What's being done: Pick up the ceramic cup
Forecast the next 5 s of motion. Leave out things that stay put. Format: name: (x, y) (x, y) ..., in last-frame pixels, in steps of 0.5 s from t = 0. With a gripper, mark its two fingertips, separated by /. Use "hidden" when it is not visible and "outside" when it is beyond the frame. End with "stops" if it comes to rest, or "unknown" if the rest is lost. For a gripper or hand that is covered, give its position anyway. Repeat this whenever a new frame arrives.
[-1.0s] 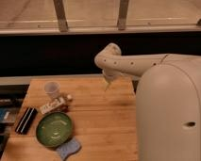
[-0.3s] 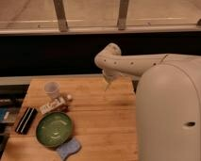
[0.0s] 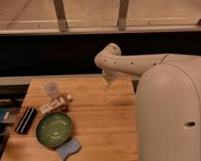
robot's right gripper: (104, 90)/(119, 78) (104, 90)/(119, 78) (104, 90)/(119, 78) (101, 86)/(116, 74) (86, 80)/(101, 68) (66, 81)/(81, 67) (67, 81)/(81, 68) (61, 82)/(75, 68) (55, 86)/(67, 72) (51, 90)/(62, 76) (51, 91)/(59, 80)

